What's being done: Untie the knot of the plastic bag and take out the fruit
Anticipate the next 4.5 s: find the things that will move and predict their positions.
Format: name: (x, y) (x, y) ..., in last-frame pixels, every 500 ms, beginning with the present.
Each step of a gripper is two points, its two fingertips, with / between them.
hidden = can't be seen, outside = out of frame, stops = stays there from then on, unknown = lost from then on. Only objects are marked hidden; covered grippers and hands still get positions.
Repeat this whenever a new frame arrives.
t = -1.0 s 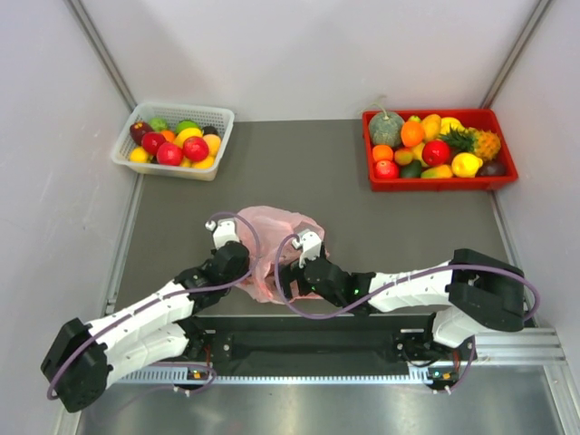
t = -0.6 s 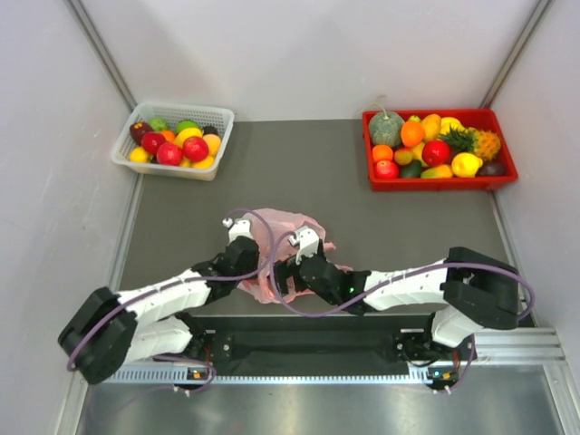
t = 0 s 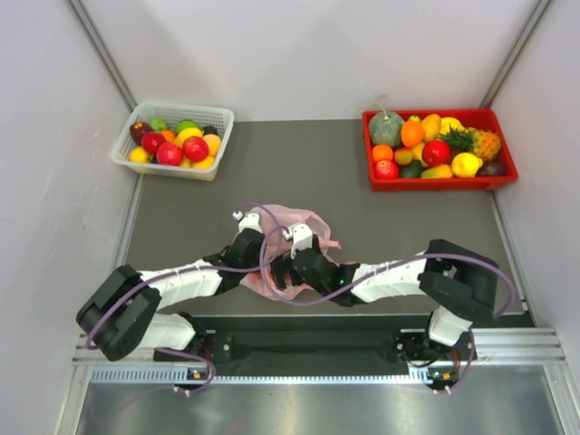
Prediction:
pink peach with green leaf: hidden hidden (313, 252) (365, 207) hidden hidden hidden (482, 117) stops
robot's left gripper: (269, 258)/(269, 258) (275, 262)/(275, 262) (265, 258)/(265, 258) (260, 250)/(260, 250) (262, 243)/(262, 243) (265, 248)/(265, 248) (264, 248)/(264, 248) (265, 241)/(274, 241) (259, 212)/(288, 212) (229, 226)/(252, 230)
robot's right gripper: (273, 270)/(299, 255) (285, 259)/(305, 248) (308, 271)/(324, 257) (371, 194)/(396, 195) (437, 136)/(459, 147) (471, 124)/(491, 136) (457, 118)/(482, 133) (454, 114)/(481, 133) (410, 225)/(437, 219) (417, 276)/(445, 264)

